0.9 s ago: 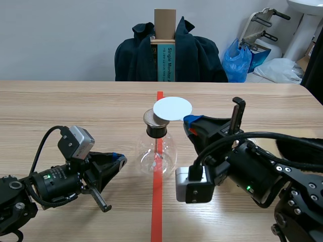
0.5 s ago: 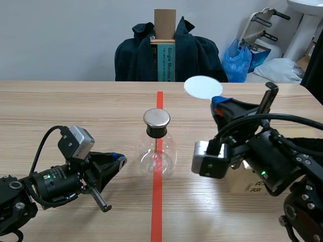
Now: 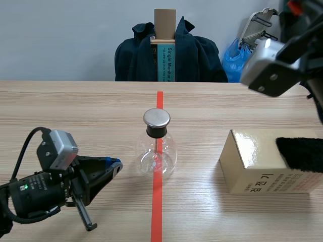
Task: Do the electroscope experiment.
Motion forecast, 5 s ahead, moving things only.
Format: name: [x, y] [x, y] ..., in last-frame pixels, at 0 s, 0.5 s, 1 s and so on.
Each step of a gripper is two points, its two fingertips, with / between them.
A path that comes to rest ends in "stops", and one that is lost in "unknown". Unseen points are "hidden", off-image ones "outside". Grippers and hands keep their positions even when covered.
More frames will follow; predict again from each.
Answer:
white round paddle with red-taped handle: [292, 2] [309, 50] [308, 117] [280, 153] [268, 163] [269, 168] stops
robot's left gripper: [118, 163]/[118, 163] [83, 146]/[104, 180] [52, 121]/[86, 185] [50, 124]/[84, 185] stops
robot's right gripper: outside outside outside [283, 161]/[283, 161] [274, 176]/[274, 176] [271, 179]/[290, 152] outside/[307, 228] [309, 173]/outside [280, 78]/[318, 37] [237, 110]/[274, 82] [223, 122]/[257, 90]

